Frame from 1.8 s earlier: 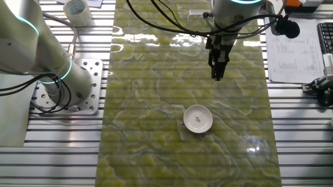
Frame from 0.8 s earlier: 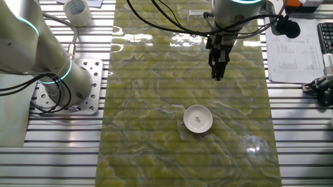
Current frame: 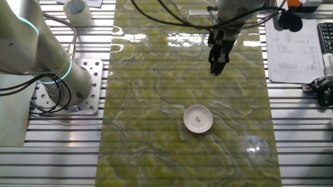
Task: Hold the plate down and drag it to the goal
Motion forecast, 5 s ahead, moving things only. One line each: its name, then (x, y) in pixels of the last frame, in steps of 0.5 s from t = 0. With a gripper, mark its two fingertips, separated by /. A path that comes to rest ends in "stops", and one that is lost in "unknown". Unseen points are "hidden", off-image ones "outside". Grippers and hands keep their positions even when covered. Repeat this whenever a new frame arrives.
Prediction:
gripper: (212, 54)/(212, 74) (211, 65)/(211, 71) (211, 73)/(211, 73) (207, 84)/(207, 84) (205, 93)/(205, 93) (206, 93)/(206, 93) (205, 93)/(205, 93) (204, 96)/(204, 96) (198, 97)/(199, 103) (198, 100)/(199, 108) (198, 103)/(199, 107)

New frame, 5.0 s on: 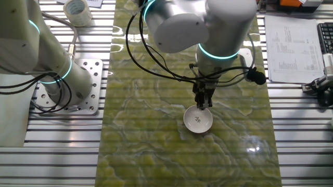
small white plate with floral print: (198, 119) (198, 119) (199, 119) (200, 120) (200, 120) (202, 120) (204, 120) (205, 119) (206, 117) (207, 112) (208, 110)
gripper: (198, 103)/(199, 107) (198, 103)/(198, 108) (198, 104)/(199, 108) (199, 106)/(199, 107) (199, 106)/(199, 107) (200, 106)/(200, 107) (203, 105)/(203, 106) (203, 105)/(204, 105) (205, 102)/(205, 103) (207, 97)/(207, 98) (208, 96)/(208, 96)

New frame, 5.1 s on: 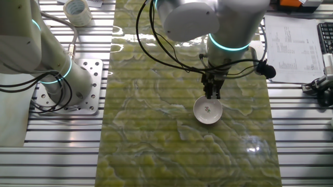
small white plate with floral print: (208, 110) (209, 110) (210, 109) (211, 102) (211, 90) (211, 89) (212, 88) (213, 83) (213, 76) (214, 70) (215, 70)
gripper: (208, 96)/(208, 96) (208, 96)/(208, 96) (208, 95)/(208, 96) (209, 88)/(209, 89) (210, 77)/(210, 78) (209, 75)/(209, 76) (209, 75)/(210, 76) (211, 72)/(211, 73) (212, 63)/(212, 64) (212, 57)/(212, 58) (212, 57)/(212, 58)

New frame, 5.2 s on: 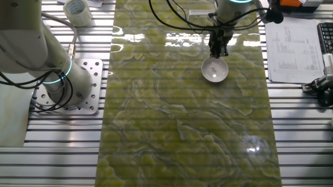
small white plate with floral print: (215, 70) (216, 64) (215, 53) (215, 49) (215, 49) (216, 47) (216, 42) (215, 39) (215, 39) (212, 39) (207, 38)
gripper: (212, 57)/(212, 58) (213, 52)/(213, 53) (214, 40)/(214, 40) (214, 37)/(214, 37) (214, 37)/(214, 37) (214, 36)/(214, 36) (215, 30)/(215, 31) (214, 27)/(214, 28) (213, 27)/(213, 28) (212, 28)/(212, 28) (205, 26)/(205, 26)

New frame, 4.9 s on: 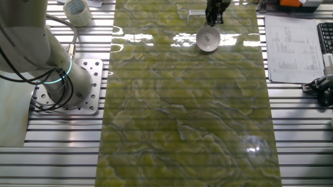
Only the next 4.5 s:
small white plate with floral print: (208, 39) (205, 33) stops
gripper: (206, 27)/(206, 28) (203, 22)/(203, 22) (203, 21)/(203, 21) (202, 21)/(203, 22) (202, 20)/(203, 24) (205, 25)/(206, 28) (213, 31)/(213, 31) (217, 33)/(217, 33) (217, 33)/(217, 33) (222, 48)/(222, 48)

